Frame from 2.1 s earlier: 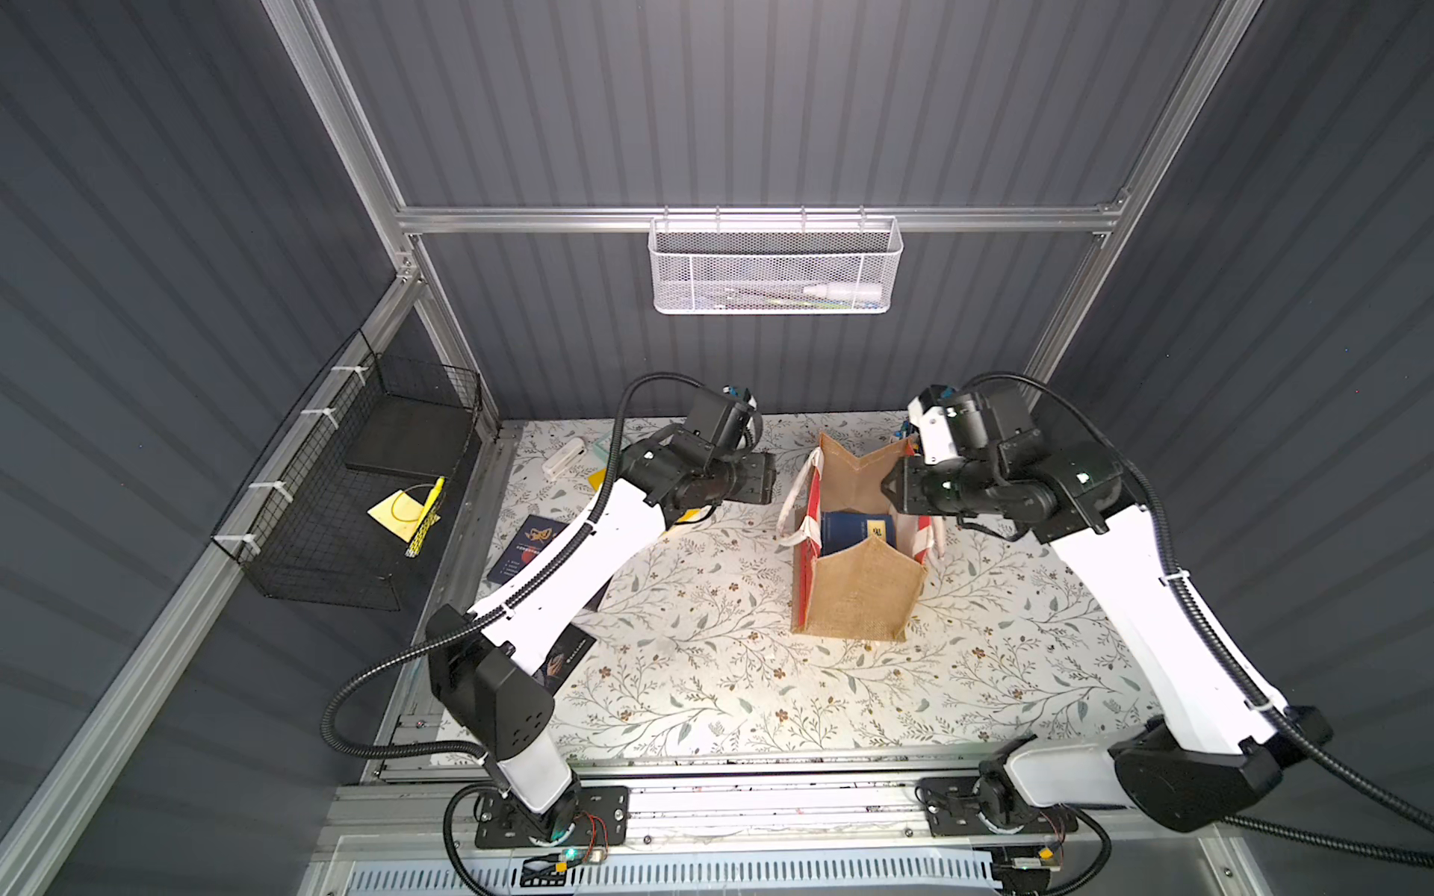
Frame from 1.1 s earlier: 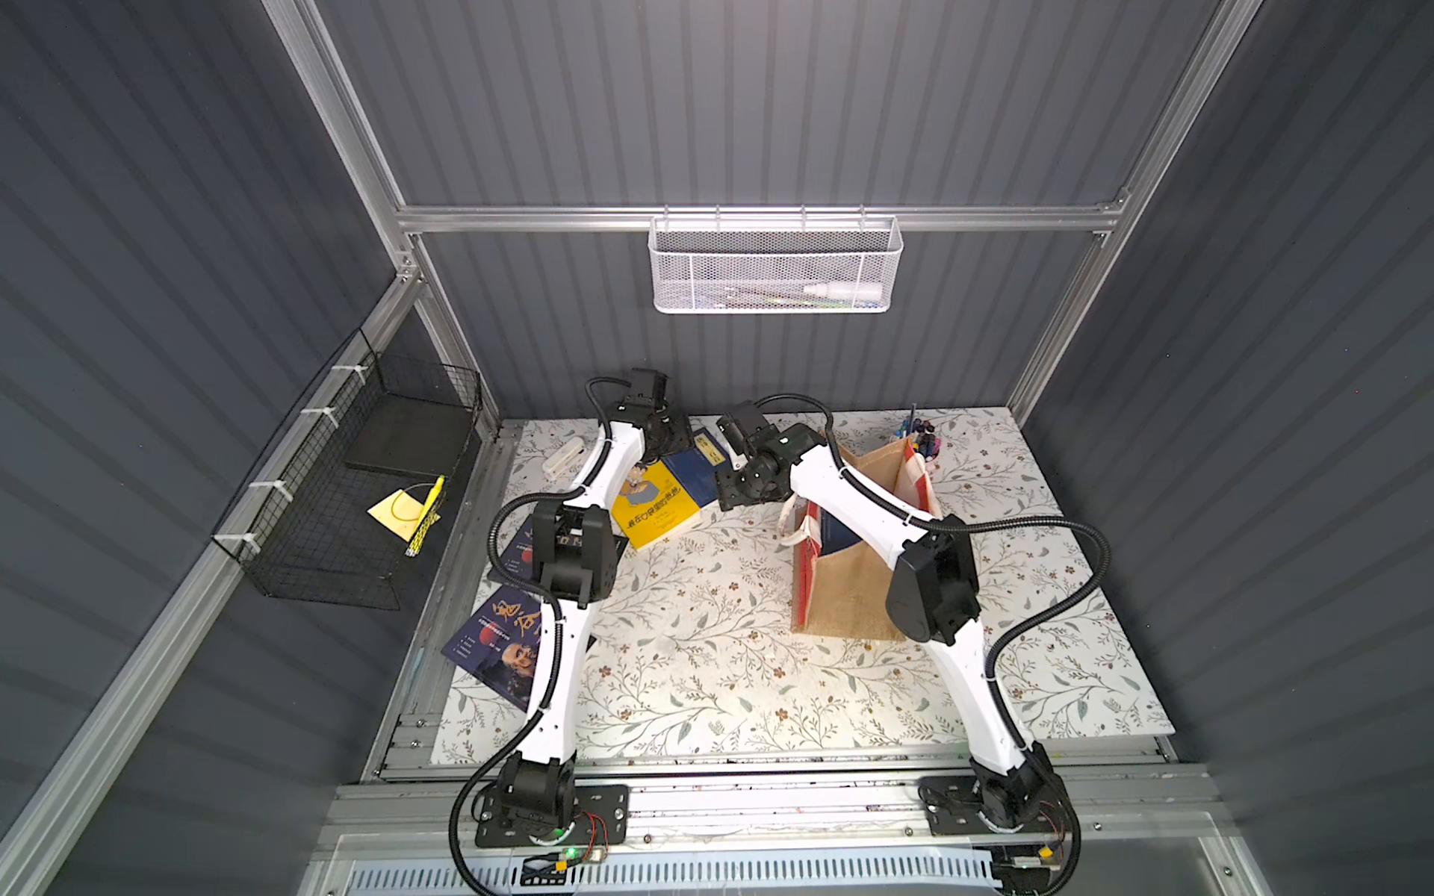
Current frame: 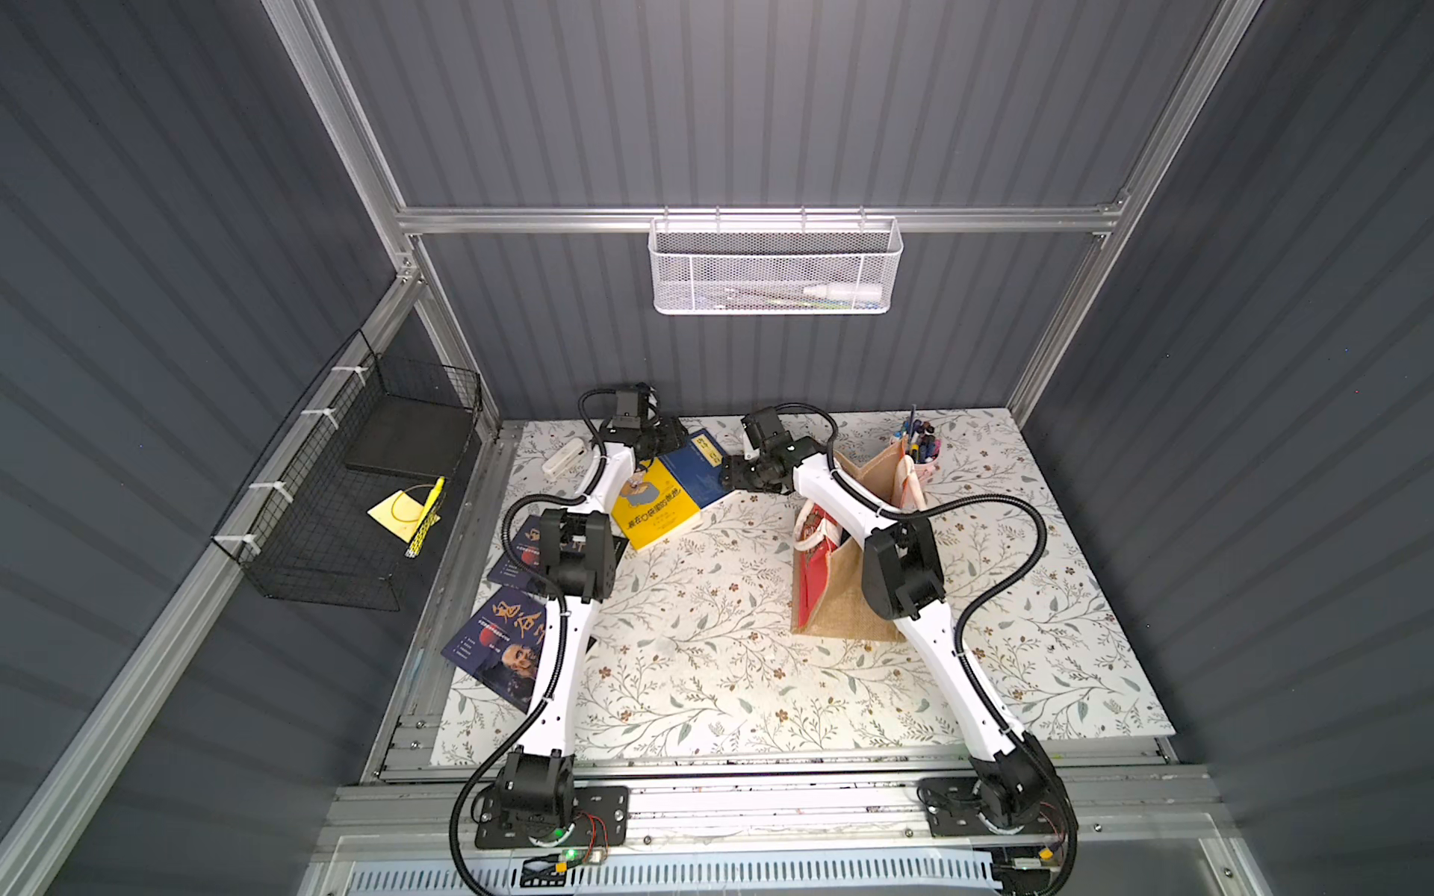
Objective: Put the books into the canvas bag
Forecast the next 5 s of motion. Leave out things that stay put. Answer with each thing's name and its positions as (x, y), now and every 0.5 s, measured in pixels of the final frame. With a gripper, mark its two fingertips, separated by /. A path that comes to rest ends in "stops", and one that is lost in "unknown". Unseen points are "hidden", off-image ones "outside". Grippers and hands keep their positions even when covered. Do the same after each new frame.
tan and red canvas bag: (860, 547) (862, 552) (863, 558) (869, 576) stops
blue book with yellow label: (699, 466) (719, 524) (739, 582) (735, 603) (731, 601) (729, 597) (729, 594) (725, 596) (722, 593) (691, 556) (677, 562)
left gripper: (688, 432)/(679, 450) (710, 473)/(708, 492) (733, 513)/(737, 533) (696, 551)/(697, 571) (701, 584)/(697, 601) (705, 585)/(697, 598) (704, 582)/(698, 594) (706, 587)/(699, 598) (704, 591)/(698, 600) (678, 554)/(676, 565) (664, 562)/(662, 574)
right gripper: (719, 470)/(724, 488) (733, 520)/(737, 539) (746, 569)/(751, 589) (747, 598)/(751, 618) (753, 598)/(756, 617) (756, 598)/(758, 616) (756, 598)/(759, 616) (754, 598)/(757, 616) (752, 594)/(755, 612) (736, 533)/(751, 562) (742, 568)/(759, 597)

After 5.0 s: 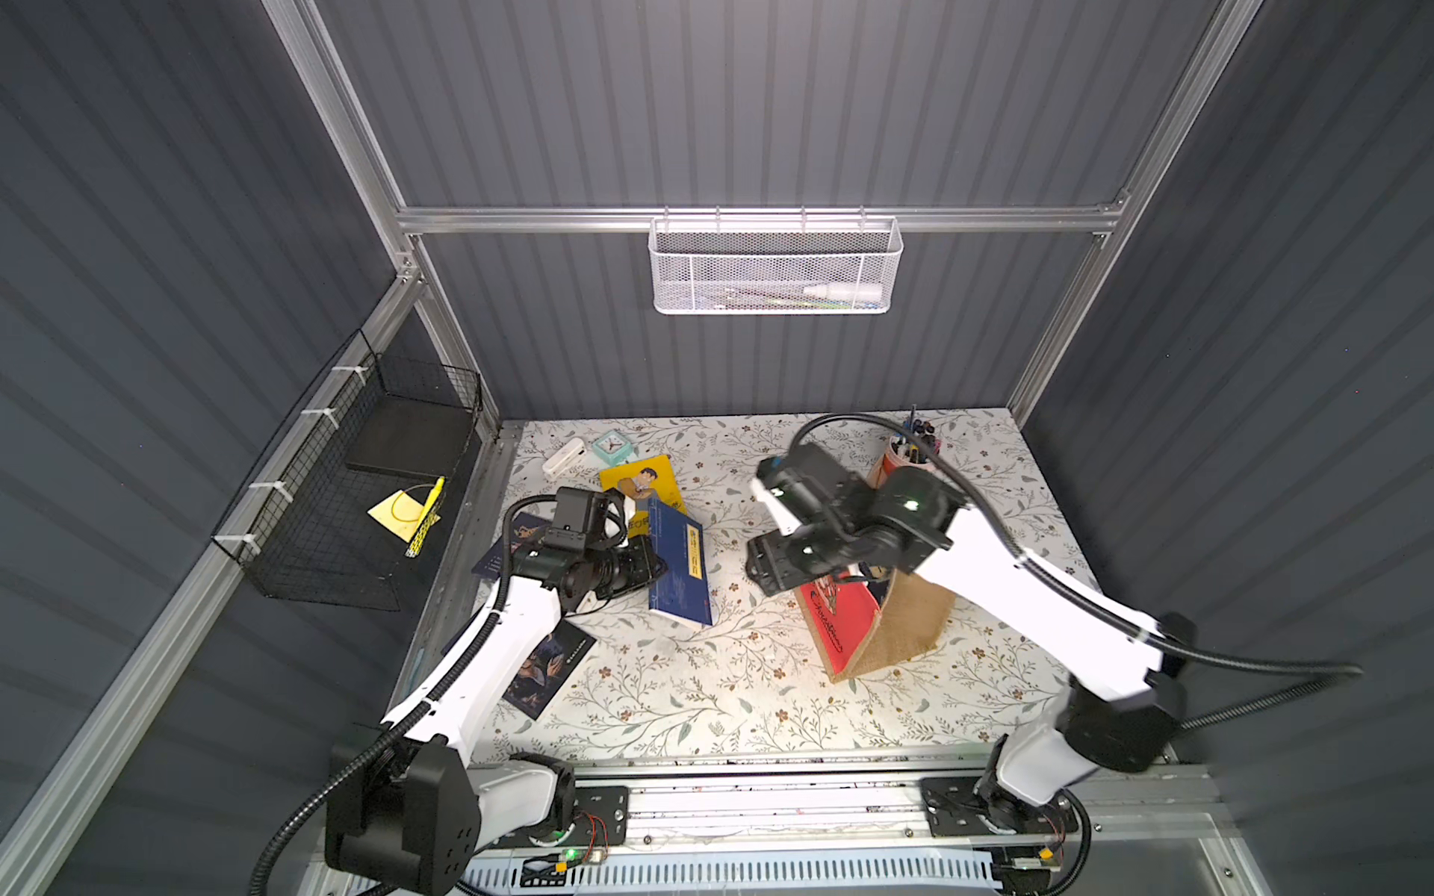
tan and red canvas bag: (869, 576) (869, 576) (869, 576) (862, 578) (813, 596) (813, 596) (813, 596) (813, 596) (813, 593) (815, 591) (825, 586)
blue book with yellow label: (679, 562) (660, 555) (668, 511) (669, 503) (676, 452) (783, 457) (824, 526) (829, 558) (816, 588) stops
blue book with yellow label: (874, 573) hidden (874, 573) hidden (811, 591) (811, 591) (811, 591) (811, 591) hidden hidden hidden
left gripper: (666, 562)/(663, 573) (649, 559)/(646, 570) (657, 520)/(654, 531) (658, 513)/(655, 524) (664, 465)/(662, 476) (766, 467)/(761, 476) (812, 525)/(808, 536) (820, 547)/(814, 558) (815, 566)/(806, 576) (812, 572)/(799, 584) (802, 523)/(795, 543)
right gripper: (748, 564)/(764, 594) (693, 597)/(714, 628) (826, 549)/(839, 580) (781, 564)/(795, 592) (736, 545)/(749, 569) (864, 551)/(869, 573) (875, 570)/(880, 586) (876, 571)/(880, 587) (874, 571)/(878, 587) (875, 567)/(880, 583) (905, 536)/(912, 554)

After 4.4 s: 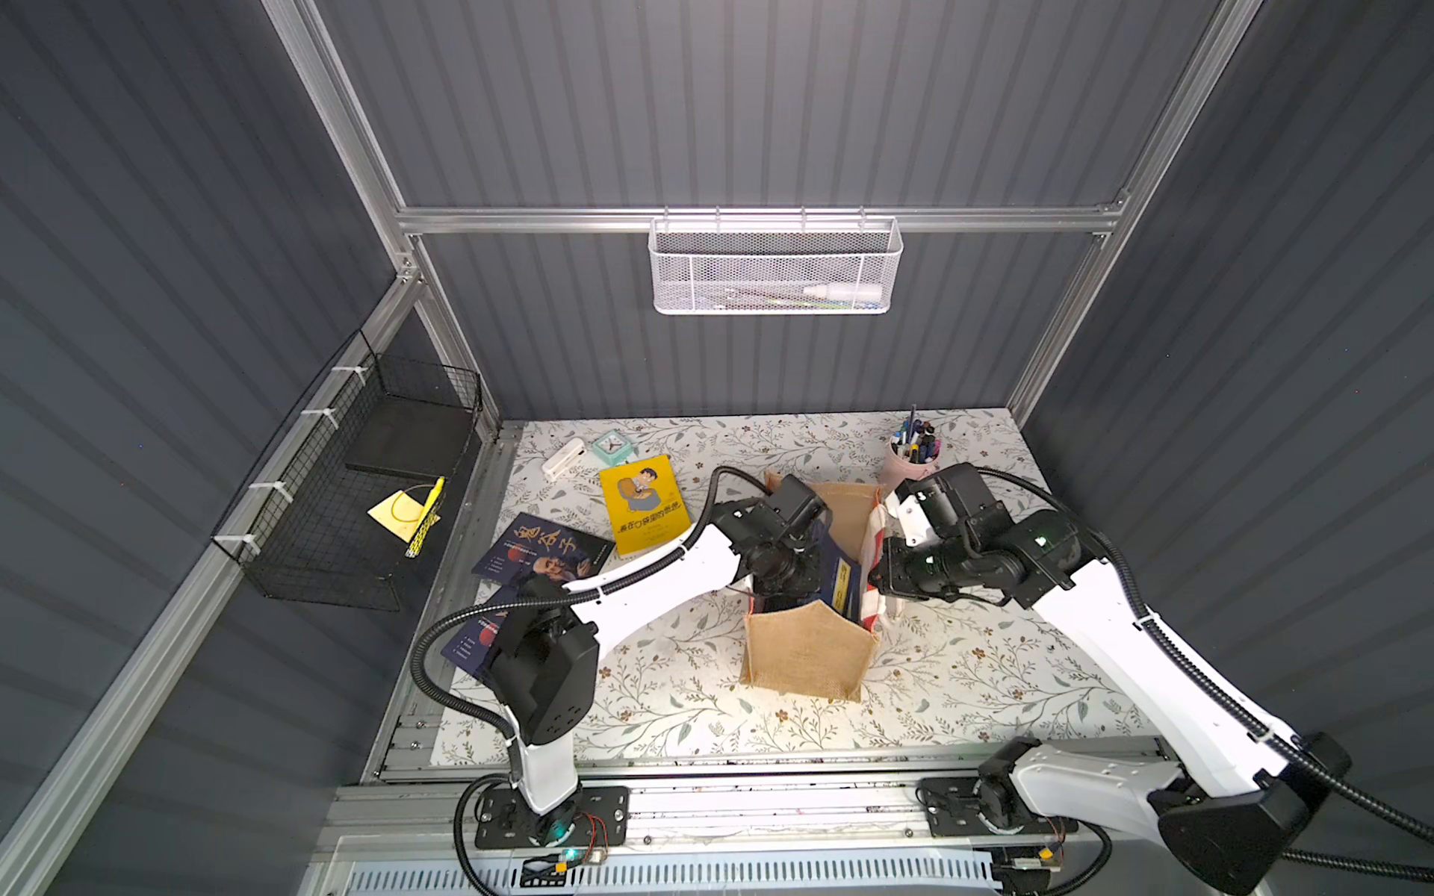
yellow book: (645, 504) (645, 504) (645, 504) (645, 504) (645, 504) (645, 504) (645, 504) (656, 506) (684, 519) (687, 518) (663, 483)
left gripper: (813, 578)/(800, 589) (803, 530)/(795, 549) (793, 482)/(791, 508) (709, 465)/(710, 492) (638, 455)/(642, 481) (627, 466)/(629, 486) (624, 468)/(626, 484) (635, 475)/(632, 487) (666, 504)/(659, 513) (676, 521)/(669, 530) (656, 494)/(651, 505)
right gripper: (872, 571)/(876, 587) (901, 540)/(907, 558) (930, 508)/(939, 529) (779, 516)/(791, 544) (661, 519)/(673, 552) (667, 509)/(675, 537) (662, 510)/(670, 534) (668, 511)/(675, 531) (697, 523)/(702, 545) (702, 532)/(706, 552) (695, 521)/(707, 550)

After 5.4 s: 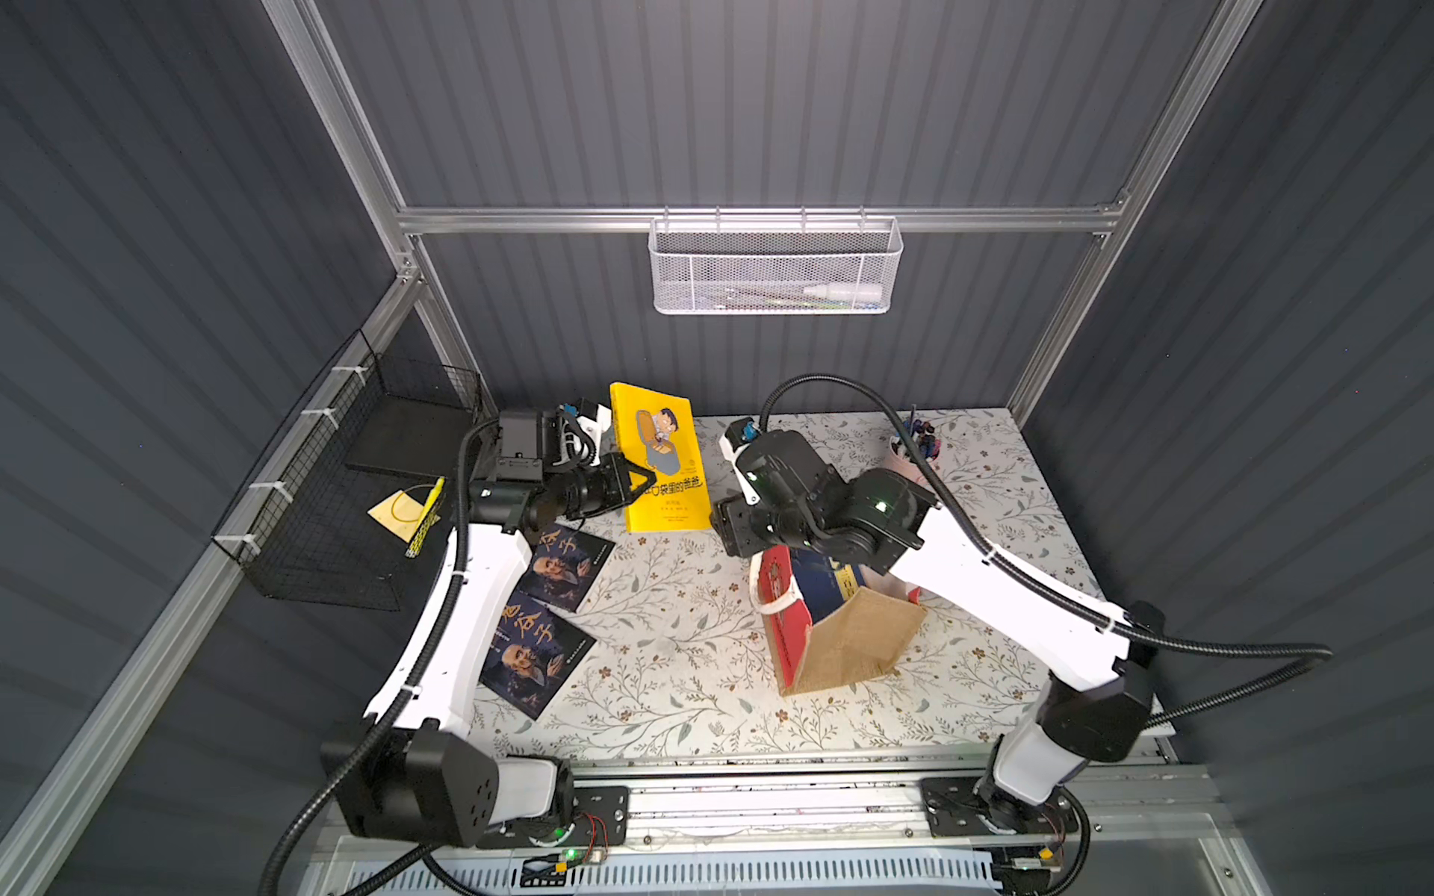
tan and red canvas bag: (838, 591) (838, 591) (838, 591) (838, 591) (836, 587) (834, 585) (796, 584) (802, 577) stops
yellow book: (661, 457) (770, 452) (865, 472) (846, 515) (824, 516) (791, 525) (765, 518) (789, 522) (809, 525) (822, 544) (822, 558)
left gripper: (656, 473)/(652, 484) (760, 470)/(756, 480) (851, 489)/(846, 500) (828, 524)/(822, 537) (813, 528)/(806, 541) (794, 536)/(787, 548) (769, 520)/(763, 531) (789, 522)/(784, 535) (807, 527)/(802, 538) (825, 548)/(817, 561) (820, 537)/(812, 557)
right gripper: (713, 520)/(728, 553) (839, 516)/(849, 553) (926, 519)/(933, 558) (911, 534)/(924, 562) (893, 537)/(905, 558) (900, 563)/(907, 578) (858, 580)/(865, 591) stops

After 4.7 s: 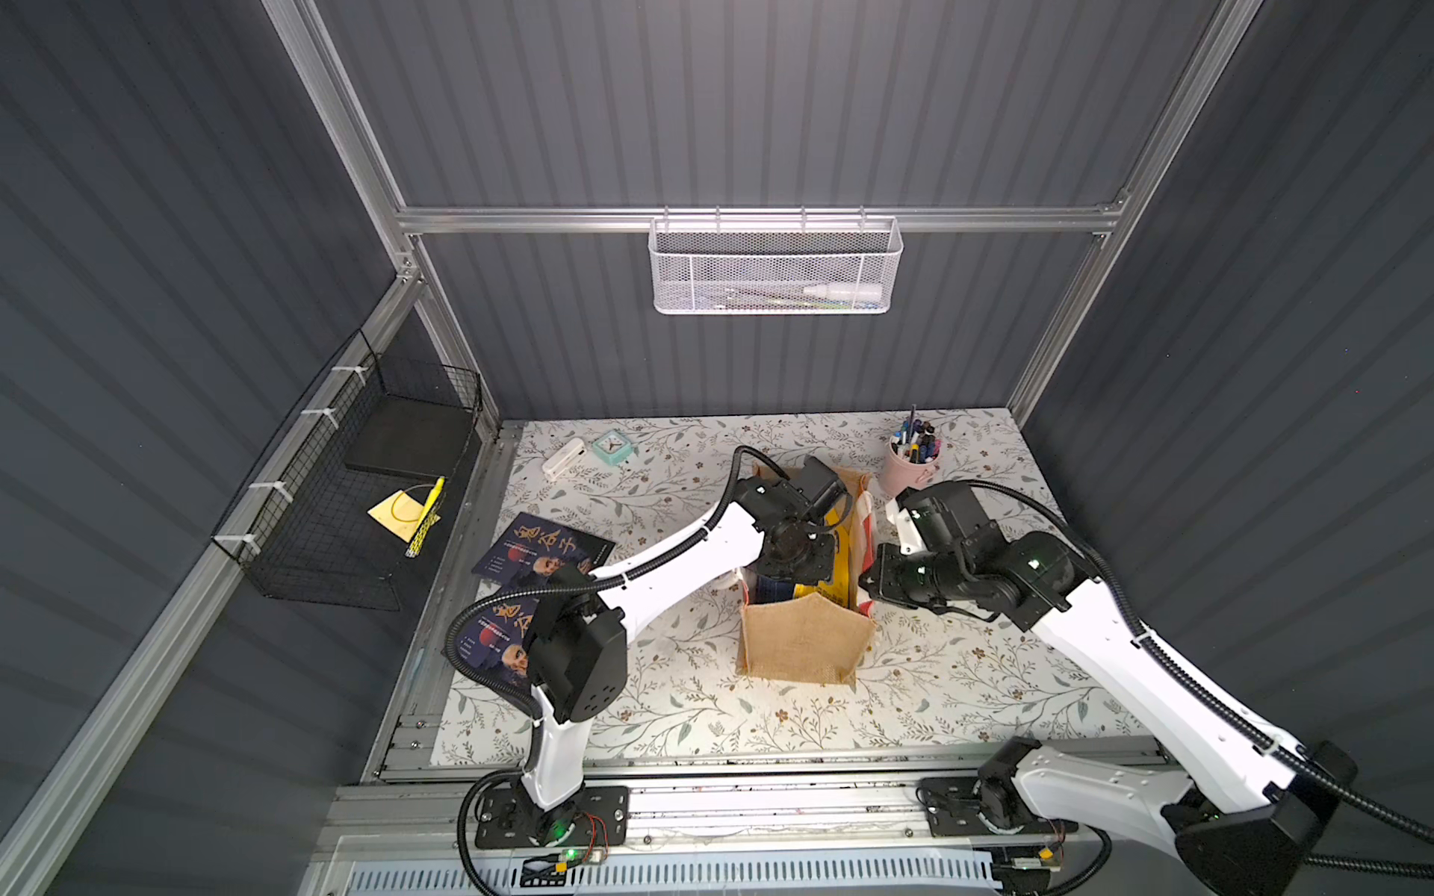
left gripper: (834, 558)/(825, 571) (807, 519)/(801, 545) (784, 486)/(780, 523) (771, 474)/(767, 514) (757, 461)/(755, 506) (658, 517)/(650, 554) (589, 607)/(570, 633) (540, 658)/(518, 681) (530, 656)/(512, 678) (523, 654)/(508, 674) (518, 646)/(504, 666)
right gripper: (860, 576)/(867, 589) (863, 577)/(870, 590) (867, 574)/(874, 588) (878, 553)/(886, 569) (890, 533)/(899, 551) (796, 530)/(810, 558) (675, 569)/(692, 602) (598, 617)/(614, 646) (570, 623)/(586, 647) (571, 624)/(586, 648) (586, 625)/(598, 648)

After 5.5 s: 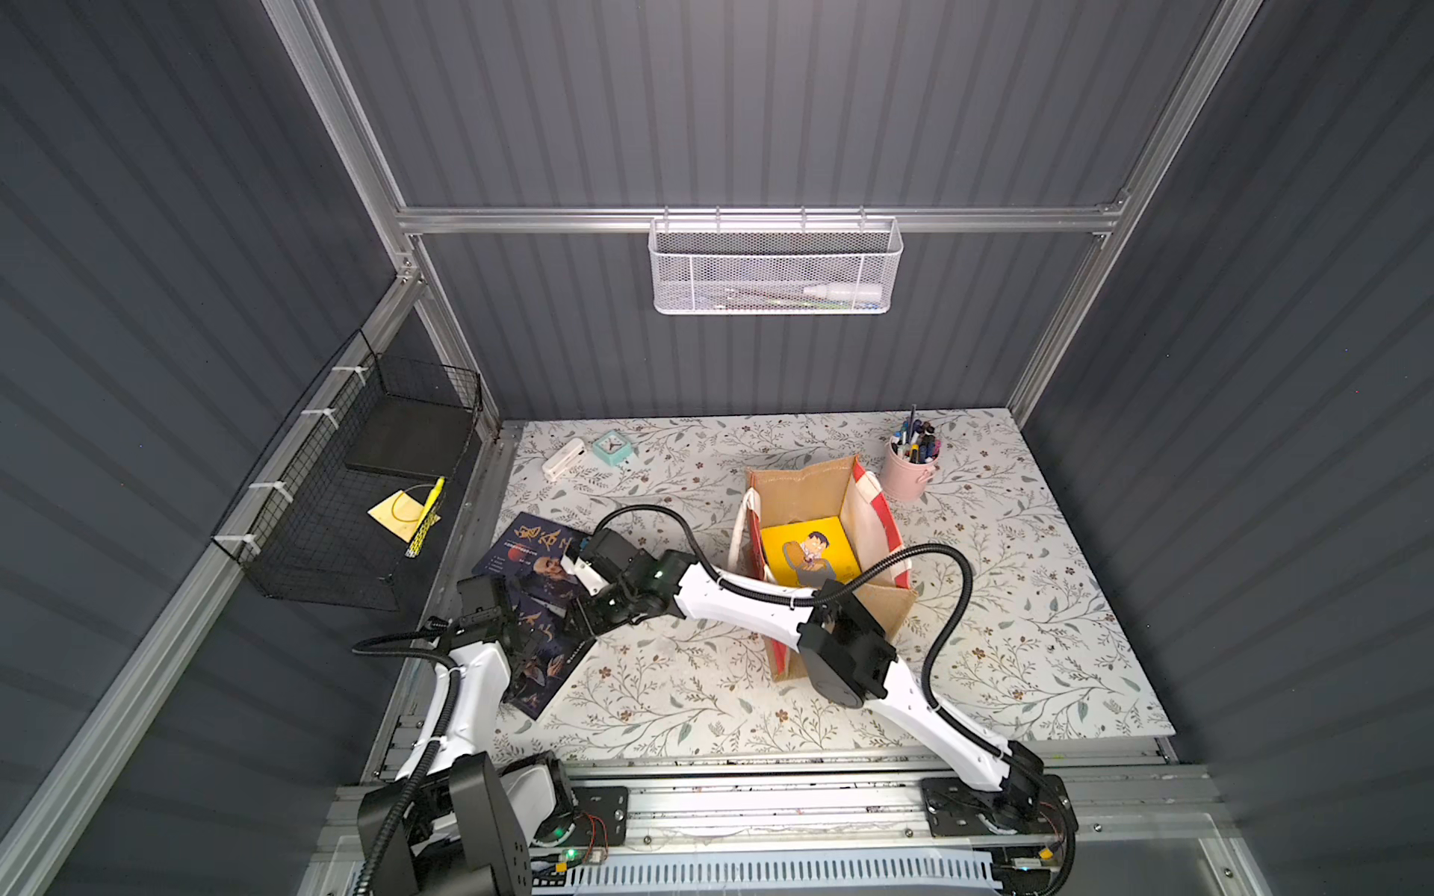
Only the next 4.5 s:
dark book with portrait cover: (520, 650) (522, 648) (609, 630) (668, 622) (680, 617) (682, 613) (683, 606) (662, 515) (759, 464) (876, 450)
dark book with portrait cover: (544, 560) (546, 559) (615, 535) (653, 522) (661, 516) stops
left gripper: (518, 650)/(504, 670) (530, 657)/(514, 677) (596, 626)/(585, 647) (645, 603)/(638, 621) (654, 598)/(648, 613) (655, 598)/(649, 610) (658, 600)/(652, 611) (637, 516)/(633, 529) (732, 471)/(728, 484) (847, 459)/(845, 473)
right gripper: (569, 616)/(582, 641) (577, 621)/(590, 645) (644, 639)/(655, 659) (697, 622)/(707, 642) (716, 609)/(724, 629) (722, 610)/(729, 630) (723, 609)/(730, 629) (779, 533)/(800, 568) (849, 524)/(869, 555) (894, 549)/(905, 567)

